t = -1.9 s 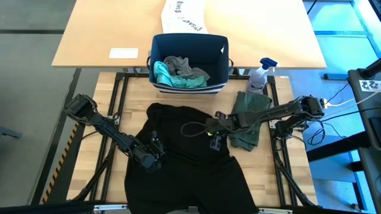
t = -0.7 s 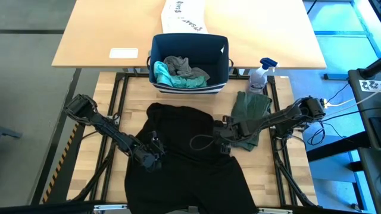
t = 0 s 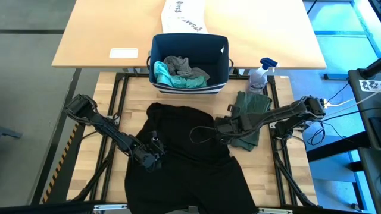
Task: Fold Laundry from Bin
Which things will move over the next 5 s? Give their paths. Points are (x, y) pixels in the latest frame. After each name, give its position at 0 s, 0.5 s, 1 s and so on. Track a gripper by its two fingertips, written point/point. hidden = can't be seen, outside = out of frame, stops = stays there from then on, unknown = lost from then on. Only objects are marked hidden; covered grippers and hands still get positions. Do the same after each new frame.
robot's right gripper: (223, 123)/(223, 123) (224, 136)/(225, 130) (226, 125)/(226, 124) (222, 129)/(223, 127) (221, 135)/(221, 128) (229, 122)/(229, 121) (234, 116)/(234, 115) (212, 125)/(212, 124) (207, 129)/(208, 127) (199, 133)/(200, 130) (199, 136)/(201, 132)

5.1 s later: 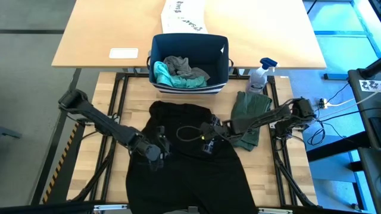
black shirt: (188, 163) (188, 162) (186, 159) (187, 159) (187, 159) (186, 153) (185, 148) (183, 148) (183, 149) (183, 151) (184, 143)
robot's left gripper: (172, 144)/(172, 151) (154, 119)/(158, 125) (145, 109)/(149, 114) (159, 118)/(161, 124) (163, 164)/(161, 172) (155, 158)/(155, 165) (153, 155)/(153, 162) (146, 190)/(144, 198) (142, 184)/(141, 191) (138, 192)/(138, 192) (143, 160)/(143, 161)
robot's right gripper: (200, 137)/(201, 133) (200, 122)/(203, 116) (208, 118)/(211, 114) (204, 124)/(206, 118) (211, 175)/(210, 167) (207, 158)/(208, 152) (202, 155)/(204, 149) (220, 196)/(219, 188) (227, 192)/(226, 185) (228, 189)/(228, 189) (220, 175)/(220, 175)

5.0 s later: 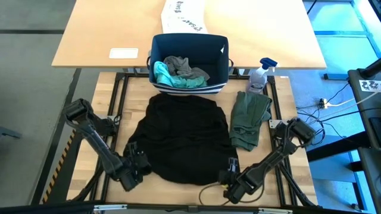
robot's left gripper: (143, 160)/(143, 161) (138, 164)/(138, 168) (137, 173)/(136, 178) (136, 169)/(136, 173) (138, 166)/(138, 170) (137, 169)/(137, 169) (133, 179)/(133, 179) (133, 177)/(133, 177) (132, 180)/(132, 180) (131, 196)/(131, 196) (132, 196)/(131, 199)
robot's right gripper: (220, 175)/(220, 175) (220, 176)/(220, 175) (220, 176)/(220, 175) (219, 175)/(219, 175) (219, 176)/(219, 175) (219, 177)/(219, 177) (221, 183)/(221, 179) (233, 201)/(233, 195) (235, 193)/(235, 188) (235, 189)/(235, 188) (236, 192)/(236, 192)

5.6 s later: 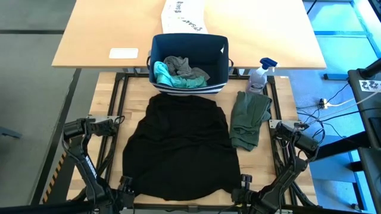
black shirt: (182, 150) (182, 151) (180, 156) (183, 161) (185, 166) (185, 166) (184, 163) (183, 156) (182, 152) (183, 148) (184, 145)
robot's left gripper: (129, 196)/(127, 201) (130, 199)/(130, 199) (131, 209)/(131, 209) outside outside (128, 197)/(128, 197) (131, 181)/(131, 181) (146, 149)/(146, 149) (131, 132)/(131, 132) (129, 127)/(129, 127) (131, 118)/(131, 118)
robot's right gripper: (235, 192)/(235, 192) (234, 192)/(234, 191) (233, 196)/(233, 196) outside outside (231, 189)/(231, 189) (220, 157)/(220, 156) (215, 143)/(215, 142) (232, 124)/(232, 124) (239, 116)/(239, 116) (237, 114)/(237, 114)

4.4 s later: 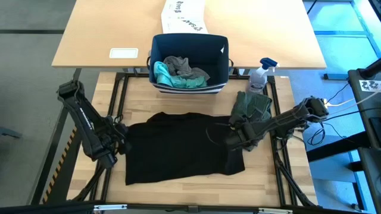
black shirt: (183, 148) (184, 146) (183, 140) (183, 138) (183, 139) (182, 140) (180, 144) (178, 148) (177, 151) stops
robot's left gripper: (128, 128)/(128, 128) (132, 120)/(132, 120) (130, 113)/(130, 113) (127, 109)/(128, 110) (130, 108)/(134, 112) (156, 146)/(156, 151) (149, 161)/(150, 165) (141, 167)/(141, 172) (151, 169)/(150, 175) (159, 162)/(159, 168) (157, 164)/(157, 169)
robot's right gripper: (241, 116)/(241, 116) (237, 115)/(237, 115) (239, 109)/(239, 109) (238, 109)/(239, 109) (232, 112)/(237, 107) (229, 130)/(234, 125) (223, 163)/(225, 156) (236, 171)/(237, 164) (218, 166)/(220, 159) (214, 142)/(216, 135) (223, 119)/(227, 113)

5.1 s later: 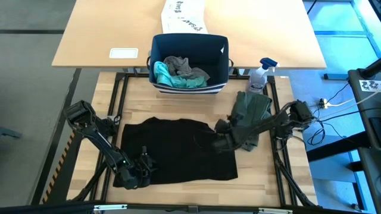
black shirt: (176, 152) (176, 152) (176, 152) (177, 152) (177, 153) (180, 158) stops
robot's left gripper: (157, 164)/(157, 170) (157, 163)/(158, 169) (158, 163)/(158, 169) (157, 170)/(157, 175) (138, 172)/(138, 177) (143, 171)/(142, 177) (149, 151)/(149, 160) (143, 150)/(144, 160) (143, 152)/(142, 160) (141, 154)/(141, 161) (141, 157)/(141, 158)
robot's right gripper: (224, 123)/(227, 118) (222, 148)/(224, 142) (228, 122)/(233, 118) (215, 161)/(217, 154) (227, 175)/(228, 168) (226, 183)/(227, 175) (215, 166)/(216, 156) (218, 166)/(220, 154) (214, 160)/(215, 149) (218, 160)/(219, 150) (219, 152)/(219, 152)

